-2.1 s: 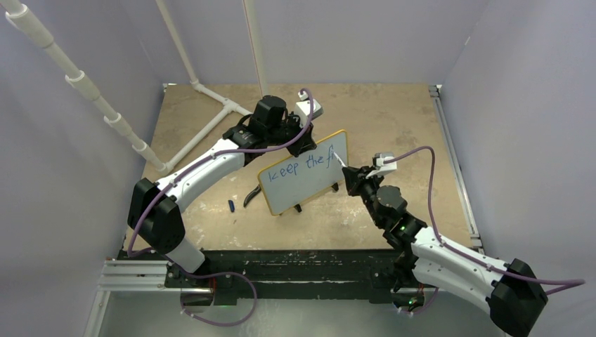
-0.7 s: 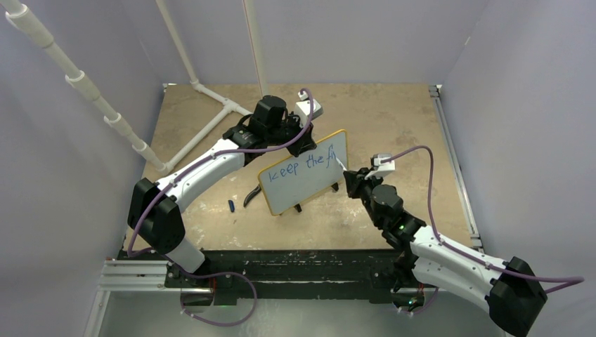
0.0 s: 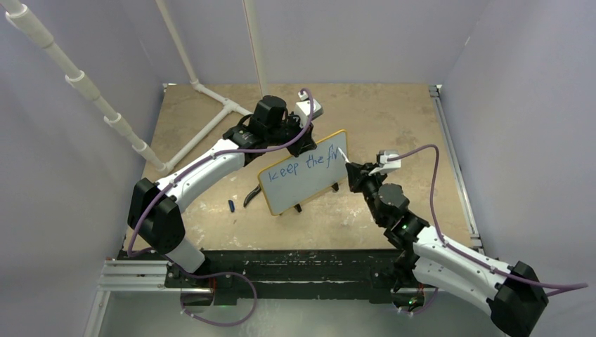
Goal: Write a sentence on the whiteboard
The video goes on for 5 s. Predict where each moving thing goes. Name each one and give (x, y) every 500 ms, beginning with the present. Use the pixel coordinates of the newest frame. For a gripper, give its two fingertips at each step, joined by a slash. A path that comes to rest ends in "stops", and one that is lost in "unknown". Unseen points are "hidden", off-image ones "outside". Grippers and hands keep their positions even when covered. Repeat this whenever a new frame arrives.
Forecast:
robot's left gripper: (316, 145)/(316, 146) (316, 145)/(317, 146) (315, 144)/(316, 146) (316, 144)/(316, 146) (316, 145)/(316, 146) (316, 144)/(316, 146) (316, 144)/(316, 146) (315, 144)/(316, 146) (315, 144)/(316, 146) (315, 144)/(316, 146) (296, 125)/(309, 137)

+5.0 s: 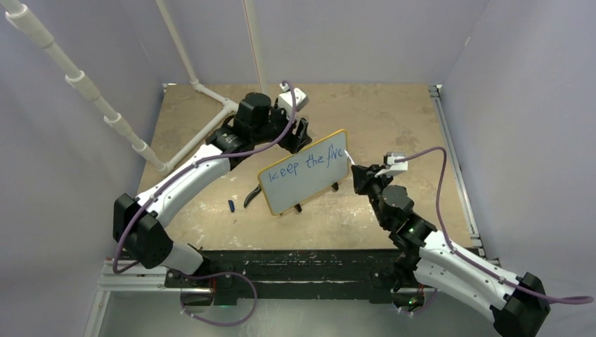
white marker pen: (351, 160) (332, 171) (303, 194) (289, 202) (285, 199) (284, 198) (286, 200) stops
robot's left gripper: (297, 126)/(311, 139) (251, 142)/(269, 151) (250, 171)/(263, 177) (262, 176)/(265, 178) stops
robot's right gripper: (354, 165)/(356, 165) (338, 177)/(339, 176) (304, 206)/(305, 205) (293, 201)/(294, 200) (288, 199)/(289, 198) (290, 203)/(291, 202) (292, 202)/(294, 201) (290, 207)/(291, 206) (295, 205)/(296, 204) (293, 201)/(294, 200) (296, 205)/(297, 204)

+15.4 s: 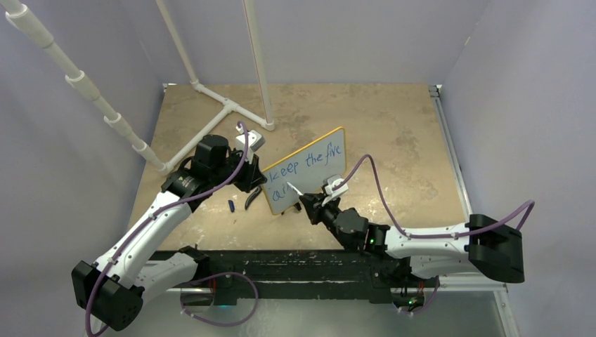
white marker pen: (297, 191) (299, 190) (300, 194) (303, 202) (307, 193) (303, 191) (302, 191) (302, 193) (304, 194) (304, 188) (305, 183)
robot's left gripper: (265, 177)/(266, 179) (265, 177)/(266, 179) (265, 177)/(266, 179) (261, 171)/(271, 179) (267, 162)/(279, 171) (273, 164)/(278, 167) stops
robot's right gripper: (301, 194)/(303, 194) (303, 195)/(305, 194) (304, 198)/(305, 197) (308, 205)/(309, 204) (313, 198)/(314, 197) (308, 195)/(309, 194) (307, 194)/(308, 193) (307, 196)/(308, 195) (309, 198)/(310, 197) (308, 192)/(310, 191) (309, 187)/(311, 186)

